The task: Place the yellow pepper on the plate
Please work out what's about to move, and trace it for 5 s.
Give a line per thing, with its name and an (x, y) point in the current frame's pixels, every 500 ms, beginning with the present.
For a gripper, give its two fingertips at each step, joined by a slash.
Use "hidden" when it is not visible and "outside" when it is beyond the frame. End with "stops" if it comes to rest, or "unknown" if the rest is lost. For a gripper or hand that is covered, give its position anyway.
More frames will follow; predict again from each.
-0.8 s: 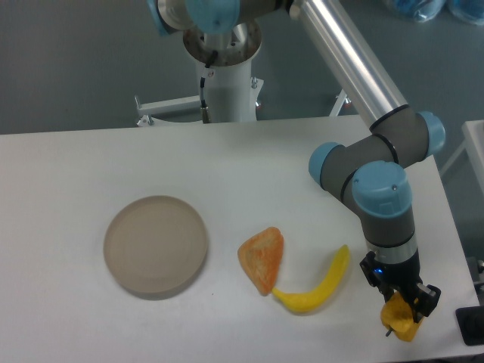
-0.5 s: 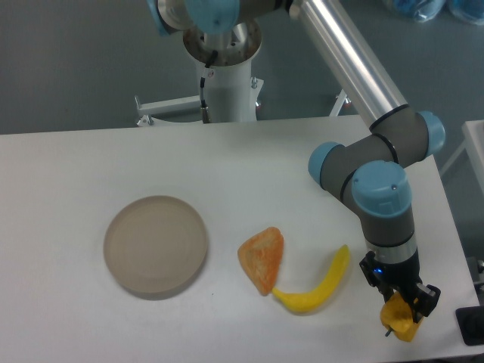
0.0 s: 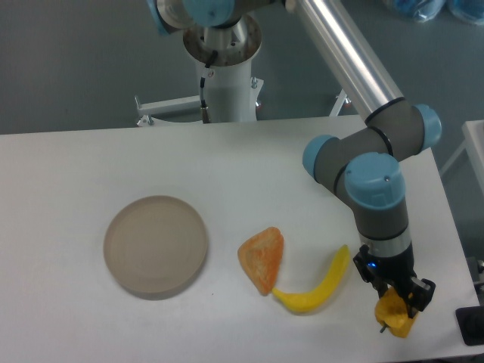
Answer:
yellow pepper: (396, 313) (368, 276) (296, 261) (224, 245) (174, 236) (161, 237) stops
gripper: (413, 315)/(395, 304) (383, 277)/(365, 268) (325, 235)/(307, 230) (234, 238)/(216, 235) (177, 233)/(160, 229) (173, 236)/(157, 232) (170, 239)/(156, 234) (168, 238)/(154, 232) (178, 239)/(143, 225) (207, 238)/(168, 226) (297, 231)/(255, 222)

